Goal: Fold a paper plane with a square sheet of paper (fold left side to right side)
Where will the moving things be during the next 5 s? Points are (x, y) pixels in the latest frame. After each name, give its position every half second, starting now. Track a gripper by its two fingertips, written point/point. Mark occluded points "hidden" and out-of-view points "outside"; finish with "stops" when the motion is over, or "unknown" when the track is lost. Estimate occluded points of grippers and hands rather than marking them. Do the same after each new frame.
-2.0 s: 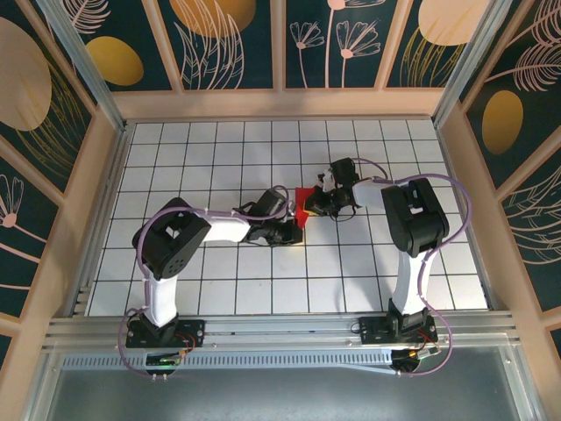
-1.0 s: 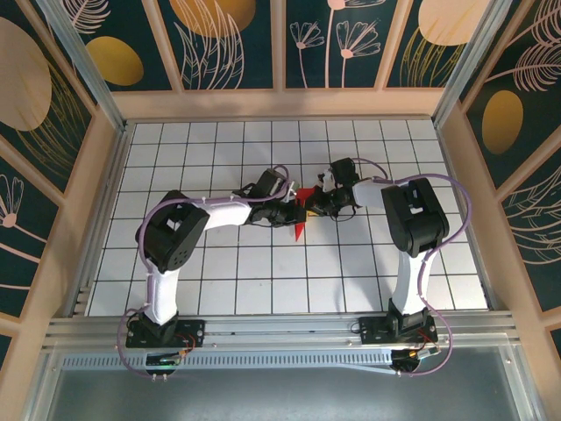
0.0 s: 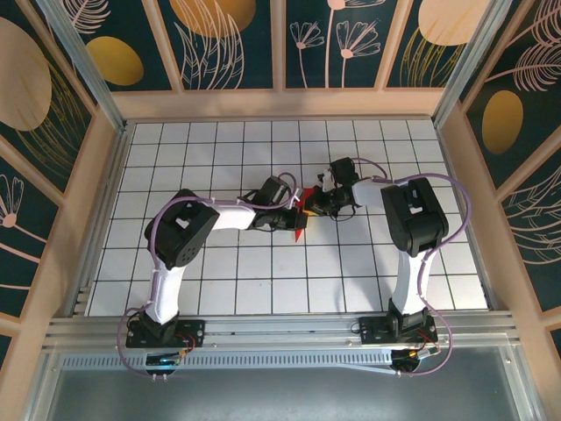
red paper plane: (304, 208) (303, 208) (305, 205) (306, 204) (306, 204) (305, 202) (304, 196) (303, 175) (287, 194) (286, 203) (292, 207)
robot's left gripper: (306, 225)/(306, 225) (301, 239)/(301, 239) (296, 244)/(296, 244) (259, 203)/(275, 203) (231, 199)/(255, 196) (222, 202)/(248, 198) (213, 199)/(243, 192) (204, 193)/(233, 182) (212, 197)/(240, 187) (216, 199)/(243, 189) (220, 199)/(247, 189)
robot's right gripper: (305, 211)/(305, 211) (303, 212)/(303, 212) (303, 209)/(304, 210) (307, 183)/(320, 187) (296, 193)/(315, 196) (307, 199)/(314, 200) (312, 188)/(313, 188) (309, 170)/(309, 170) (291, 187)/(291, 187) (289, 199)/(290, 199) (296, 202)/(297, 202)

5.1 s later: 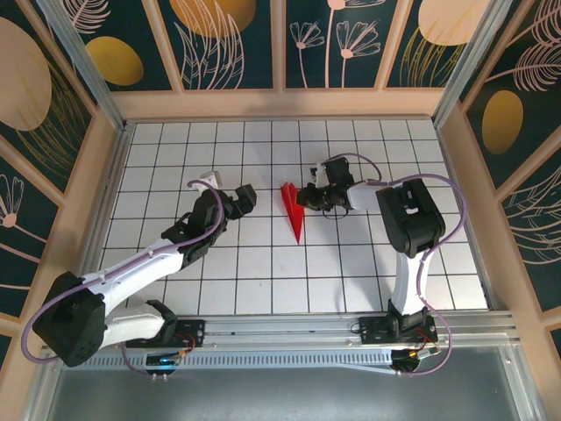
red paper plane: (294, 208) (295, 208) (295, 208) (295, 208) (296, 208) (298, 208) (296, 209) (297, 205) (305, 188) (310, 171) (307, 172)
robot's right gripper: (296, 202)/(298, 203) (298, 202)/(302, 204) (303, 197)/(314, 199) (291, 208)/(302, 209) (291, 214)/(300, 214) (293, 215)/(297, 215) (293, 217)/(297, 217) (291, 219)/(291, 219) (307, 197)/(307, 197) (307, 179)/(307, 179) (306, 181)/(306, 181)

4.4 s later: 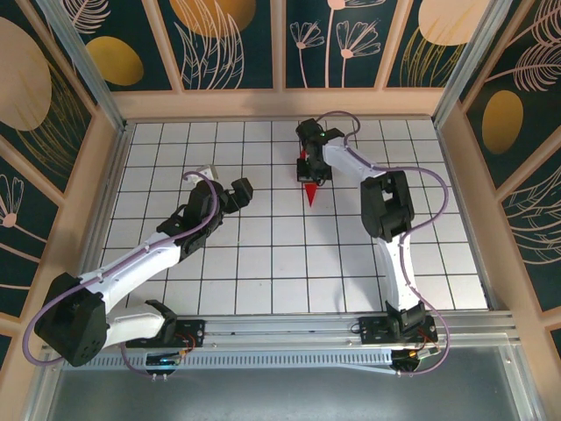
robot's left gripper: (216, 194)/(243, 183) (217, 195)/(244, 184) (219, 196)/(246, 186) (219, 196)/(246, 186) (218, 197)/(245, 186) (218, 197)/(245, 186) (218, 197)/(245, 187) (218, 197)/(245, 187) (218, 197)/(245, 187) (213, 189)/(240, 178) (157, 183)/(185, 166)
robot's right gripper: (309, 182)/(309, 182) (306, 181)/(306, 181) (304, 183)/(308, 183) (301, 183)/(310, 183) (302, 183)/(310, 183) (298, 183)/(306, 184) (298, 183)/(306, 183) (298, 183)/(307, 183) (298, 182)/(307, 182) (299, 164)/(313, 164) (355, 164)/(378, 166)

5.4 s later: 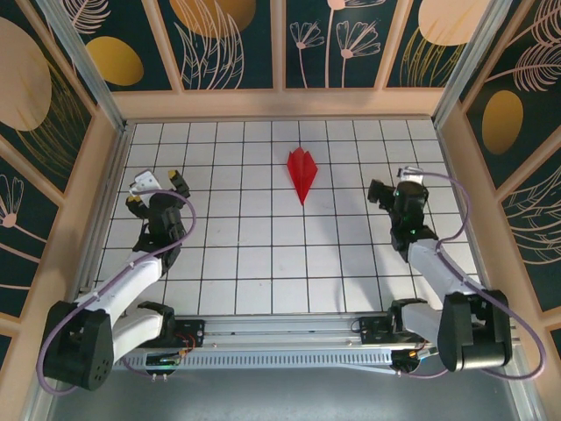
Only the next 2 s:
robot's left gripper: (137, 191)/(168, 174) (145, 195)/(177, 183) (150, 195)/(182, 189) (151, 198)/(183, 194) (146, 192)/(178, 186)

